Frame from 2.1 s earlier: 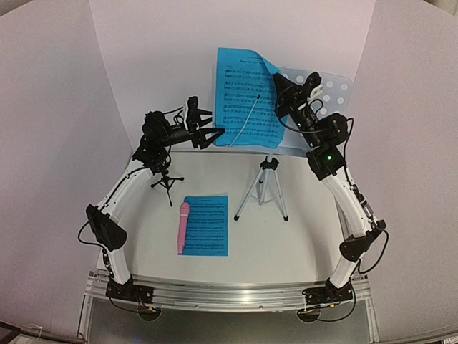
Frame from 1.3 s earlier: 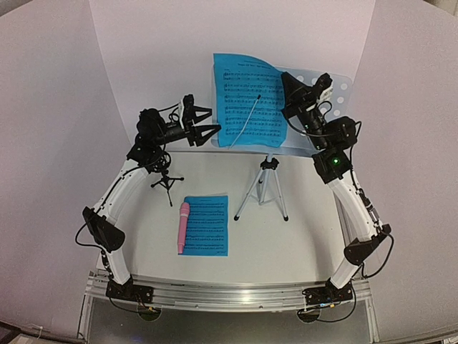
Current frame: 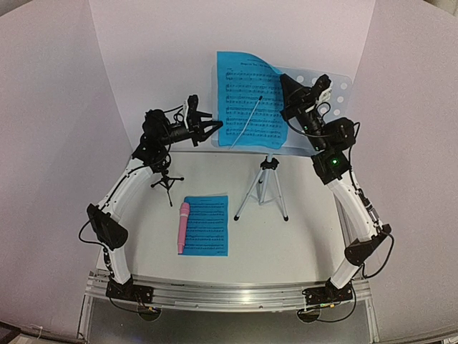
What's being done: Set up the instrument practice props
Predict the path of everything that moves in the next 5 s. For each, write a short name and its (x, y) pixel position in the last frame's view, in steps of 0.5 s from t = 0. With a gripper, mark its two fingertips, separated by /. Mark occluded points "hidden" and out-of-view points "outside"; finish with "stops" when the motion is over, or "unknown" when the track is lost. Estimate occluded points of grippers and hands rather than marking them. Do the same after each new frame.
left gripper: (223, 123)/(213, 116) (225, 125)/(217, 121) (224, 125)/(216, 120) (222, 125)/(215, 119) (220, 124)/(214, 118) (218, 124)/(214, 116) (217, 128)/(214, 118) (213, 136)/(211, 124) (194, 162)/(191, 147) (182, 211)/(179, 194) (180, 237)/(178, 220)
right gripper: (281, 75)/(284, 74) (278, 77)/(285, 73) (281, 97)/(293, 94) (284, 116)/(301, 114) (280, 124)/(297, 123) (274, 129)/(289, 127) (271, 131)/(286, 130) (272, 135)/(285, 134) (283, 145)/(295, 144) (254, 190)/(264, 187) (222, 230)/(226, 221)

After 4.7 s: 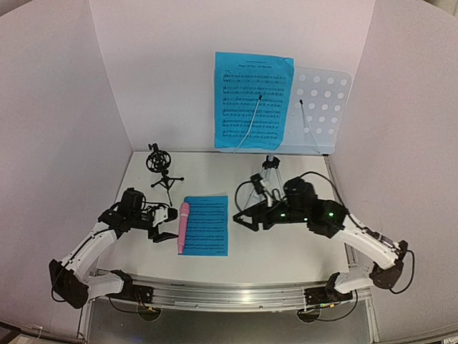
blue sheet music second page: (205, 226) (205, 226) (205, 226) (205, 226) (205, 225) (205, 225) (205, 223) (203, 221) (199, 222) (195, 223) (190, 212)
left gripper: (178, 236)/(175, 219) (181, 238)/(180, 222) (183, 220)/(178, 215) (183, 221)/(179, 216) (183, 221)/(179, 217) (183, 222)/(179, 218) (182, 227)/(178, 222) (181, 229)/(177, 224) (177, 222)/(172, 216) (165, 210)/(156, 205) (163, 217)/(152, 206)
right gripper: (233, 218)/(241, 212) (212, 240)/(213, 228) (210, 233)/(212, 223) (213, 226)/(214, 218) (212, 226)/(214, 220) (212, 226)/(213, 222) (211, 224)/(212, 221) (209, 222)/(210, 219) (208, 224)/(209, 221) (209, 226)/(210, 223) (210, 206)/(211, 203)

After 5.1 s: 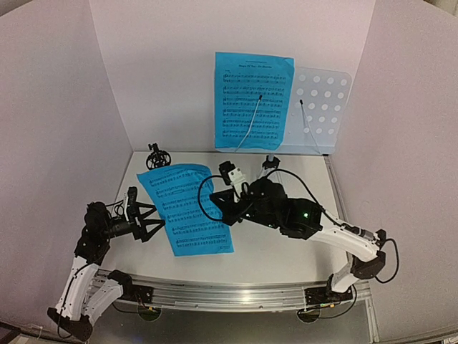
blue sheet music second page: (189, 209) (187, 202) (185, 195) (190, 199) (194, 201) (198, 199) (197, 184) (200, 181) (203, 171) (203, 171) (207, 174)
pink toy microphone: hidden (181, 226) (185, 226) (189, 226) (192, 227) (194, 227) (192, 226) (188, 226) (183, 226) (186, 226) (189, 226)
left gripper: (165, 222)/(157, 208) (168, 206)/(166, 204) (168, 205)/(167, 202) (171, 209)/(169, 207) (174, 209)/(172, 207) (178, 204)/(177, 201) (177, 193)/(176, 191) (180, 185)/(179, 183) (182, 178)/(181, 176) (183, 177)/(182, 174) (188, 177)/(187, 175)
right gripper: (210, 197)/(211, 195) (208, 190)/(209, 188) (216, 206)/(230, 188) (213, 199)/(228, 181) (216, 195)/(228, 182) (229, 196)/(230, 194) (232, 188)/(235, 183) (230, 186)/(235, 180) (239, 186)/(240, 184) (240, 180)/(242, 178) (238, 177)/(242, 169)

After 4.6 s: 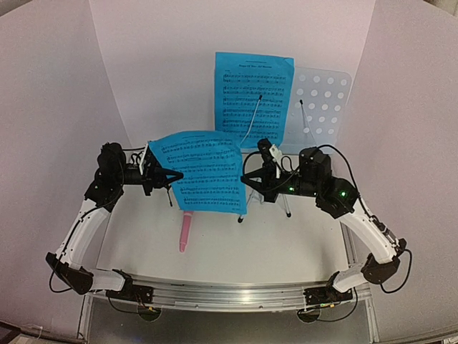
blue sheet music second page: (203, 171) (208, 175) (214, 180) (222, 161) (234, 143) (249, 130) (270, 119) (286, 102) (297, 91) (299, 82) (296, 80)
left gripper: (183, 176)/(182, 174) (190, 178)/(188, 176) (196, 179)/(195, 177) (196, 174)/(190, 158) (204, 163)/(200, 153) (221, 154)/(219, 152) (243, 151)/(241, 145) (257, 151)/(251, 132) (262, 154)/(257, 129) (271, 148)/(263, 121) (279, 135)/(264, 108)
right gripper: (240, 179)/(242, 176) (238, 177)/(242, 168) (235, 175)/(243, 159) (246, 161)/(249, 156) (258, 146)/(260, 144) (276, 131)/(278, 129) (302, 112)/(305, 110) (316, 89)/(319, 88) (320, 70)/(323, 69) (323, 61)/(326, 60) (325, 68)/(328, 67)

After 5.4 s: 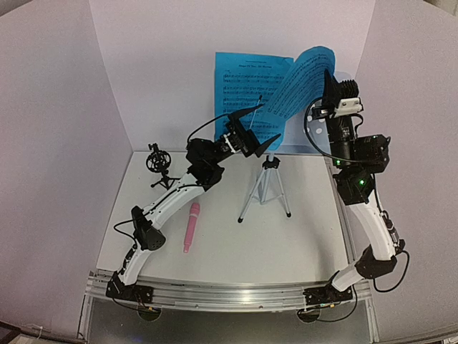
blue sheet music second page: (298, 85) (300, 89) (301, 90) (303, 105) (289, 93) (279, 99) (275, 99) (272, 100) stops
left gripper: (281, 134)/(264, 105) (282, 139)/(266, 115) (282, 137)/(266, 118) (270, 133)/(274, 123) (272, 121)/(270, 119) (260, 120)/(258, 118) (256, 120)/(255, 118) (253, 120)/(251, 118) stops
right gripper: (325, 70)/(327, 70) (326, 72)/(328, 71) (321, 77)/(324, 75) (321, 86)/(323, 85) (313, 93)/(318, 91) (298, 105)/(316, 110) (299, 115)/(315, 118) (301, 126)/(315, 126) (303, 130)/(314, 129) (304, 125)/(313, 124) (306, 122)/(312, 121)

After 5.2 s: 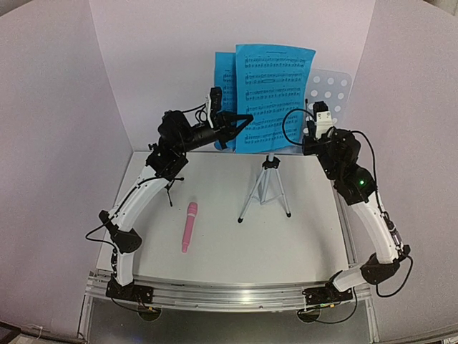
blue sheet music title page: (253, 102) (251, 101) (257, 102) (260, 102) stops
blue sheet music second page: (273, 97) (281, 101) (288, 102) (288, 106) (283, 114) (276, 119) (274, 115) (276, 114) (277, 115) stops
left gripper: (253, 118)/(252, 115) (260, 122)/(259, 119) (269, 124)/(268, 121) (271, 125)/(270, 122) (270, 124)/(270, 122) (267, 119)/(266, 117) (266, 117)/(265, 115) (269, 121)/(267, 119) stops
right gripper: (307, 122)/(311, 120) (308, 122)/(311, 120) (307, 123)/(311, 122) (306, 124)/(311, 123) (306, 124)/(311, 123) (304, 124)/(308, 123) (301, 124)/(310, 121) (302, 121)/(319, 114) (298, 119)/(312, 114) (308, 124)/(322, 119) (314, 140)/(328, 136)

